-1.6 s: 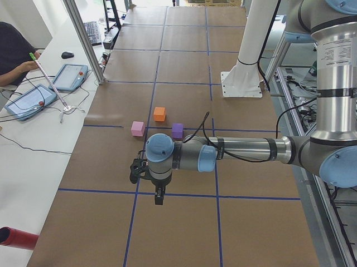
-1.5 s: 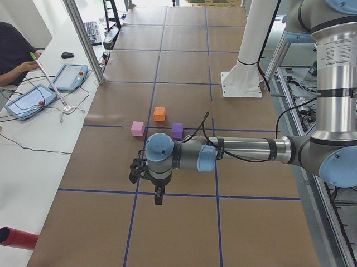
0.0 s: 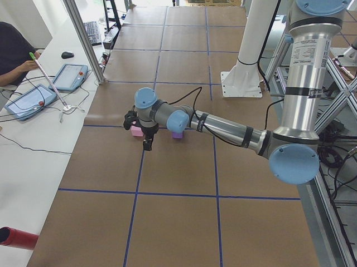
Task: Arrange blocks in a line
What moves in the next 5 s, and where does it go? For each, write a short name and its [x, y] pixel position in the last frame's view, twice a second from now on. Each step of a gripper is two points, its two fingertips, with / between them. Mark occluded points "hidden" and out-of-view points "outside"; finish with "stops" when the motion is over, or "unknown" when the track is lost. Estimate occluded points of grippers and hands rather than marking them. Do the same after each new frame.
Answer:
robot's left gripper: [149, 149]/[154, 134] [149, 125]/[155, 112] [155, 117]/[159, 105] [158, 115]/[161, 104] [157, 117]/[160, 105] [158, 117]/[160, 106] [159, 119]/[161, 108] [159, 120]/[161, 109] [159, 120]/[161, 110] [160, 119]/[161, 111] [154, 115]/[155, 108]

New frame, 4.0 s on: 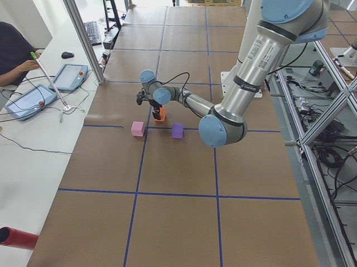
orange block: [160, 114] [157, 112] [155, 111] [155, 117] [154, 123] [154, 128] [156, 129] [158, 130] stops
robot's left gripper: [159, 120]/[161, 110] [160, 119]/[161, 112] [155, 115]/[156, 108] [151, 116]/[153, 109] [152, 126]/[153, 118] [154, 133]/[156, 126] [158, 135]/[160, 128] stops

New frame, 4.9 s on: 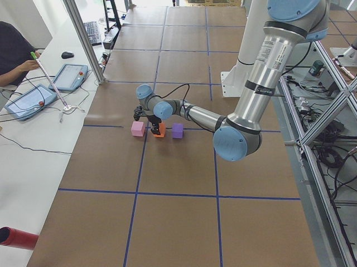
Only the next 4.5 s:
robot's left gripper: [159, 135]/[161, 128] [158, 136]/[161, 126] [158, 136]/[161, 125] [156, 135]/[159, 123] [153, 129]/[156, 116] [145, 125]/[147, 112] [137, 144]/[142, 128] [147, 174]/[153, 156] [164, 190]/[168, 171] [163, 193]/[167, 173]

